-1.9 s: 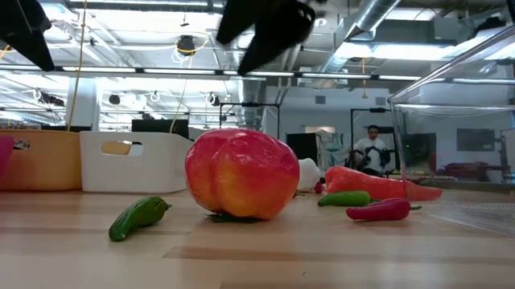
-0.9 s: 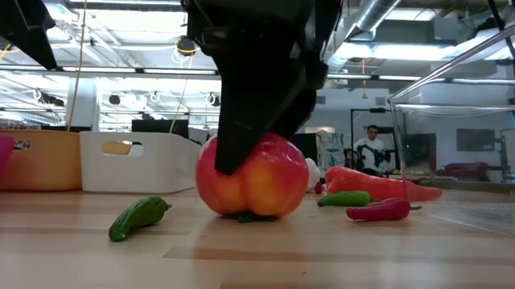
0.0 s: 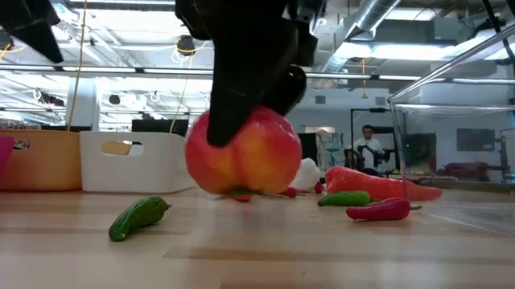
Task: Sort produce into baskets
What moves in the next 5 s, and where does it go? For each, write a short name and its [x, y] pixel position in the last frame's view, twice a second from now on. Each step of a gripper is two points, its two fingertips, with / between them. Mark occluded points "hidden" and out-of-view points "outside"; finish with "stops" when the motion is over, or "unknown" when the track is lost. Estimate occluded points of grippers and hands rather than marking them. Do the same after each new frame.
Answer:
large red tomato: [243, 150] [176, 45] [153, 6] [156, 2] [158, 1] [158, 1] [159, 2] hidden hidden hidden hidden
robot's left gripper: [62, 59]/[27, 21] [110, 10]/outside outside outside outside outside outside outside outside outside outside
robot's right gripper: [223, 141]/[248, 153] [158, 16]/[187, 61] outside/[160, 4] outside outside outside outside outside/[210, 5] [248, 17]/[256, 41] stops

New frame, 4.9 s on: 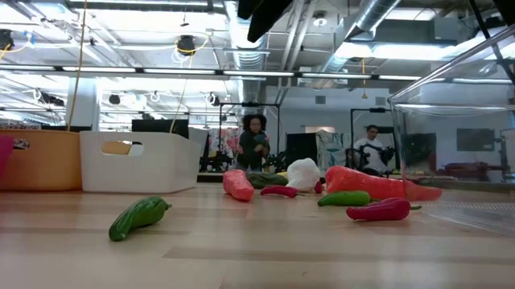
orange carrot: [379, 185] [379, 185] [379, 185] [379, 185] [379, 185] [379, 185] [379, 185] [379, 185] [400, 187] [406, 187] [409, 188]
robot's left gripper: outside outside outside outside outside [35, 25]/outside [53, 18]/outside [59, 16]/outside stops
robot's right gripper: [248, 20]/[256, 43] [248, 20]/[256, 43] [248, 20]/[256, 44] [248, 20]/[256, 44] [266, 26]/[268, 46] outside/[298, 17] [327, 11]/[330, 31] [321, 95]/[324, 115] [336, 183]/[338, 184] [359, 188]/[360, 187] [358, 188]/[359, 187]

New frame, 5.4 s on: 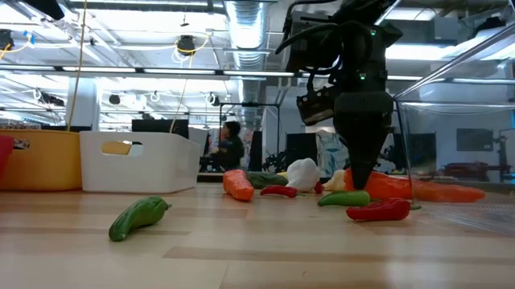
orange carrot: [410, 188] [406, 178] [370, 123] [372, 44] hidden hidden [502, 185] [507, 187] hidden hidden hidden
robot's left gripper: [61, 14]/outside [61, 14]/outside [62, 13]/outside [72, 4]/outside outside [115, 1]/outside [156, 26]/[132, 13] [218, 64]/[192, 59] [244, 131]/[220, 140] [255, 144]/[231, 156] [260, 164]/[235, 179]
robot's right gripper: [359, 188]/[359, 188] [356, 180]/[357, 180] [325, 119]/[326, 125] [328, 3]/[323, 31] outside outside outside outside outside outside outside

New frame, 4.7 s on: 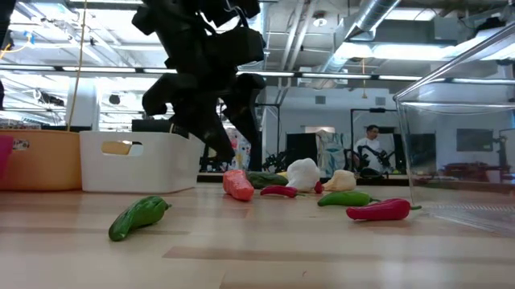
orange carrot: [237, 185] [235, 185] [233, 185] [229, 181] [272, 117] [339, 9] [397, 18] [475, 67] [507, 166] [512, 190] [512, 192]
robot's left gripper: [257, 144]/[232, 155] [256, 182]/[230, 199] [249, 187]/[232, 197] [248, 188]/[243, 192] [295, 120]/[291, 120] outside outside outside outside outside [285, 14]/outside
robot's right gripper: outside outside outside outside outside outside [355, 14]/[359, 25] [338, 33]/[345, 41] [328, 59]/[334, 65] [337, 49]/[342, 56] [341, 41]/[345, 49]

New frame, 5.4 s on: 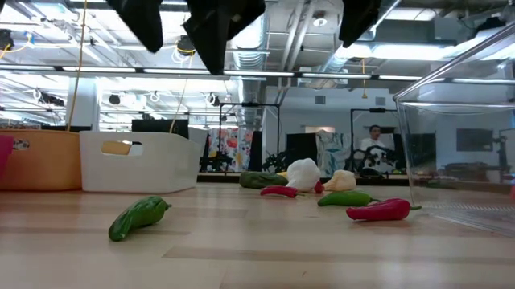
green chili pepper: [139, 218] [139, 218] [144, 217] [168, 215] [188, 210] [188, 210] [188, 210] [188, 210] [195, 207] [199, 157] [171, 97]
robot's left gripper: [213, 68]/[159, 50] [195, 154]/[125, 155] [184, 194]/[125, 201] [170, 221]/[139, 227] [204, 152]/[203, 152] [203, 129]/[203, 129] [206, 131]/[183, 125] [201, 202]/[170, 206] [194, 215]/[184, 218] [198, 162]/[194, 162] [172, 102]/[170, 102]
robot's right gripper: [341, 42]/[345, 49] [340, 38]/[345, 47] [340, 34]/[344, 44] [337, 33]/[340, 43] [335, 61]/[336, 70] [363, 70]/[362, 81] [376, 70]/[373, 82] [375, 76]/[371, 88] stops

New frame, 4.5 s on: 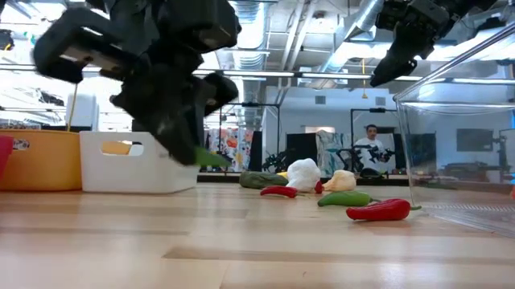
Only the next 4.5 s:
green chili pepper: [199, 157] [171, 97] hidden hidden hidden hidden hidden hidden hidden hidden
red chili pepper: [280, 192] [280, 192] [280, 192] [280, 192] [280, 192] [280, 192] [281, 192] [280, 185] [251, 154] [179, 130]
robot's left gripper: [198, 162]/[194, 162] [172, 102]/[170, 102] [165, 111]/[161, 113] [215, 96]/[210, 96] [281, 123]/[280, 126] [282, 177]/[281, 183] [282, 193]/[282, 196] [283, 191]/[283, 192] [251, 147]/[250, 147] [165, 122]/[162, 122]
robot's right gripper: [374, 75]/[371, 87] [374, 75]/[370, 87] [364, 61]/[358, 73] [365, 62]/[359, 75] [365, 63]/[359, 76] [363, 72]/[357, 84] [360, 81]/[355, 92] stops

